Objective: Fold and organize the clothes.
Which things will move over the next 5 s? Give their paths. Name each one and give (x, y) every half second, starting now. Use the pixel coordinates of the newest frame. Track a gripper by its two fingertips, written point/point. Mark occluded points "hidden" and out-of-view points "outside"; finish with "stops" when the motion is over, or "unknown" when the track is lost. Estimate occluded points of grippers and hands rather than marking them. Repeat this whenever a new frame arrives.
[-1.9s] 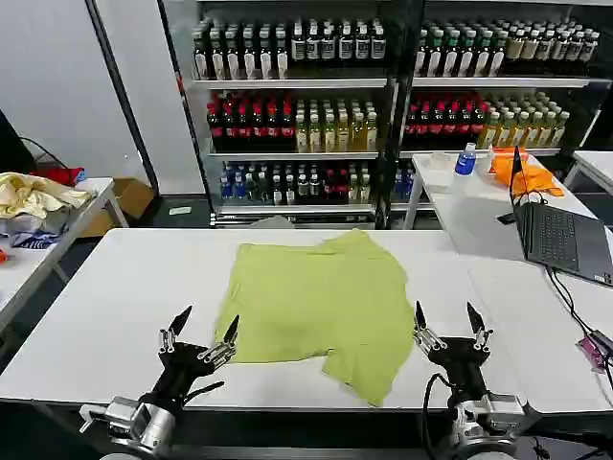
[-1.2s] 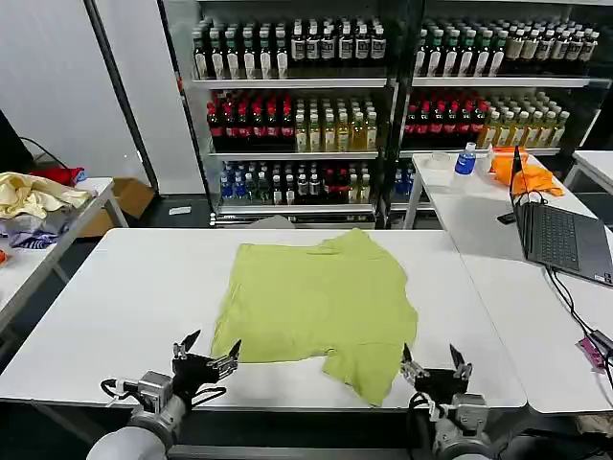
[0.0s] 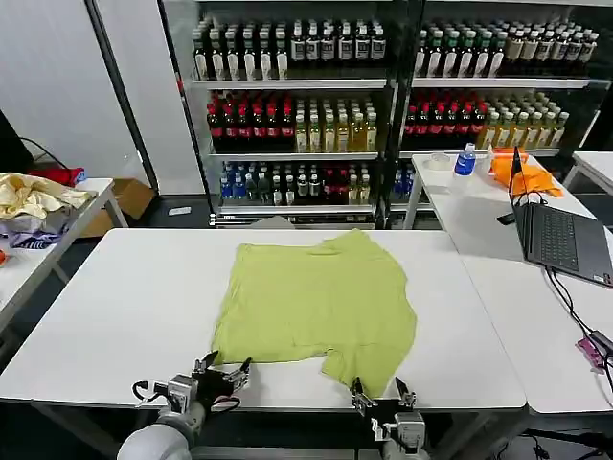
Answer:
robot's left gripper: (235, 354)/(236, 354) (234, 358)/(235, 359) (234, 357)/(235, 358) (234, 353)/(234, 353) (234, 345)/(235, 346) (241, 334)/(242, 335) (234, 319)/(258, 332) (232, 309)/(261, 324) (225, 318)/(255, 330) (215, 319)/(245, 331) (198, 299)/(228, 308)
robot's right gripper: (375, 387)/(375, 387) (379, 391)/(379, 391) (388, 388)/(388, 388) (405, 365)/(405, 365) (403, 349)/(403, 349) (403, 326)/(403, 326) (401, 318)/(401, 318) (388, 326)/(420, 318) (396, 333)/(430, 325) (396, 338)/(430, 331) (398, 339)/(433, 332)

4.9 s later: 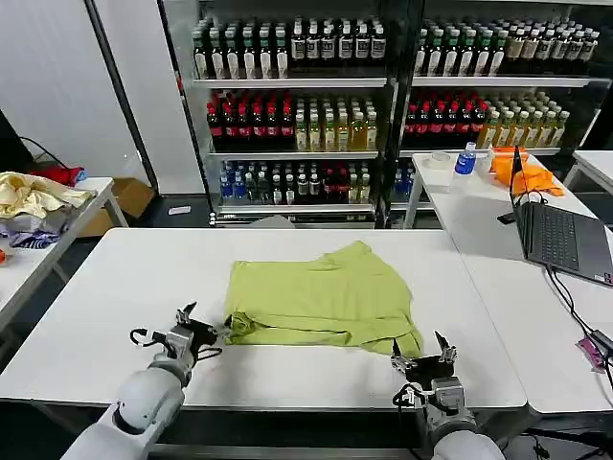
lime green t-shirt: (323, 300) (323, 300) (323, 300) (323, 300) (322, 311) (322, 323) (321, 334) stops
robot's left gripper: (202, 304)/(232, 315) (191, 296)/(223, 303) (213, 320)/(245, 327) (231, 335)/(232, 335) (238, 341)/(239, 341) (236, 348)/(237, 348) (214, 368)/(247, 377) (201, 358)/(235, 368) (203, 321)/(235, 328) (217, 289)/(246, 295) (222, 287)/(249, 292)
robot's right gripper: (397, 339)/(432, 332) (404, 346)/(439, 340) (401, 346)/(435, 343) (409, 343)/(409, 343) (405, 346)/(405, 346) (411, 353)/(411, 353) (397, 376)/(432, 370) (413, 357)/(449, 351) (399, 304)/(432, 301) (379, 272)/(408, 270) (365, 260)/(392, 258)

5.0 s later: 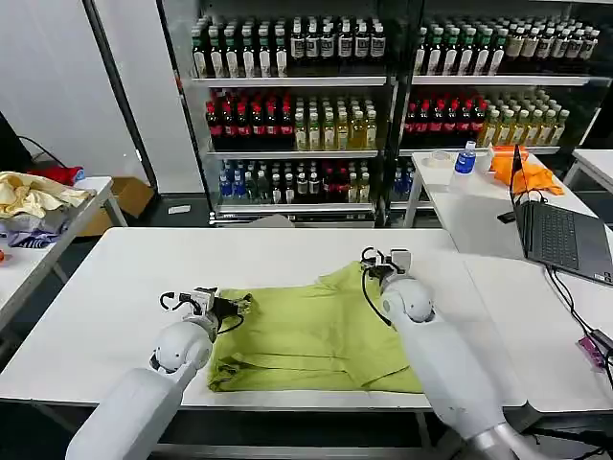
lime green t-shirt: (319, 335) (315, 334) (312, 333) (313, 333) (315, 333) (316, 338) (316, 345) (316, 351) stops
robot's left gripper: (222, 287)/(249, 292) (236, 293)/(237, 293) (235, 298)/(236, 299) (237, 297)/(238, 297) (234, 290)/(235, 290) (229, 302)/(230, 302) (225, 321)/(226, 321) (226, 333)/(227, 333) (225, 339)/(225, 339) (209, 334)/(238, 344) (202, 323)/(234, 331)
robot's right gripper: (365, 260)/(392, 258) (366, 269)/(366, 269) (361, 274)/(361, 274) (360, 262)/(360, 262) (369, 257)/(369, 257) (385, 270)/(385, 270) (393, 293)/(393, 293) (397, 309)/(397, 309) (399, 321)/(399, 321) (382, 327)/(415, 325) (388, 326)/(421, 324)

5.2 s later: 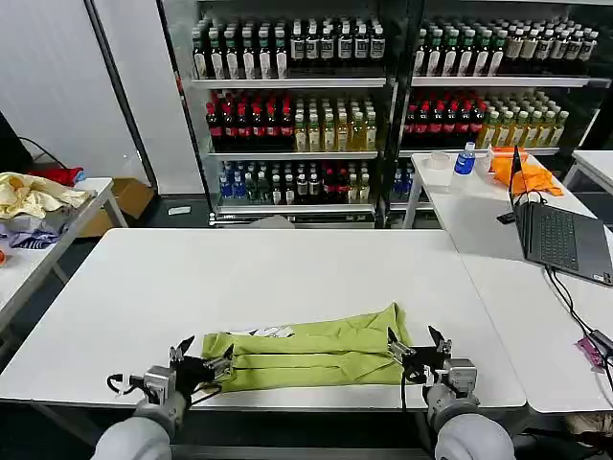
lime green t-shirt: (312, 353) (312, 353) (297, 350) (281, 348) (265, 345) (250, 339) (274, 343) (284, 343) stops
robot's left gripper: (199, 329)/(232, 336) (211, 353)/(236, 355) (227, 358)/(229, 358) (226, 353)/(227, 353) (184, 334)/(185, 334) (162, 301)/(163, 301) (231, 315)/(232, 315) (284, 317)/(285, 317) (286, 315)/(315, 315) (271, 311)/(299, 309) (241, 322)/(268, 318)
robot's right gripper: (391, 327)/(425, 325) (393, 334)/(429, 332) (398, 337)/(434, 336) (401, 340)/(437, 339) (404, 336)/(440, 336) (400, 339)/(436, 339) stops

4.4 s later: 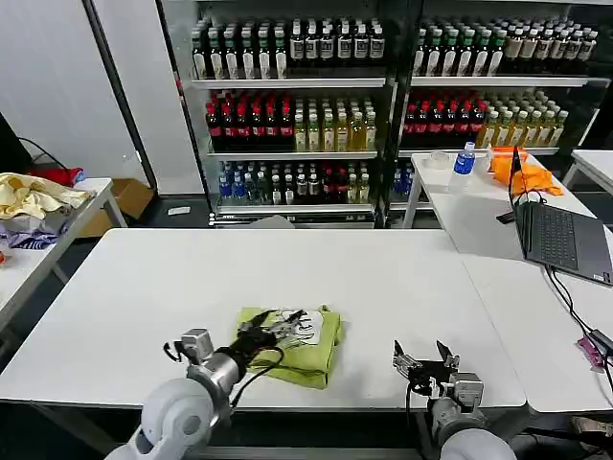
lime green t-shirt: (288, 345) (288, 345) (288, 345) (288, 345) (268, 337) (182, 302) (156, 288) (199, 300) (241, 312) (272, 319) (278, 320)
robot's left gripper: (282, 312)/(311, 311) (242, 320)/(270, 317) (239, 327)/(265, 322) (253, 325)/(253, 325) (253, 327)/(253, 327) (185, 283)/(186, 283) (135, 259)/(136, 259) (207, 303)/(208, 304) (263, 301)/(263, 301) (299, 294)/(328, 297) (279, 278)/(307, 275)
robot's right gripper: (398, 341)/(433, 340) (398, 339)/(433, 339) (401, 340)/(436, 340) (402, 340)/(438, 340) (405, 340)/(441, 340) (408, 334)/(445, 335) (408, 335)/(444, 336) (412, 336)/(448, 337) (412, 334)/(449, 334) (406, 330)/(442, 330) (381, 316)/(414, 319)

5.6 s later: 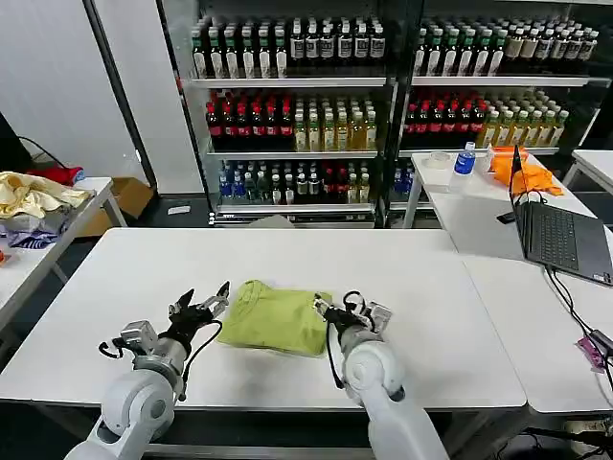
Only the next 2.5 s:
lime green t-shirt: (278, 320) (277, 318) (290, 313) (301, 307) stops
robot's left gripper: (202, 286)/(231, 279) (188, 287)/(218, 281) (188, 289)/(219, 283) (194, 292)/(224, 287) (195, 290)/(227, 287) (196, 295)/(229, 293)
robot's right gripper: (325, 295)/(352, 304) (320, 300)/(320, 300) (332, 293)/(332, 293) (328, 276)/(354, 280) (353, 270)/(383, 269) (380, 297)/(416, 293)

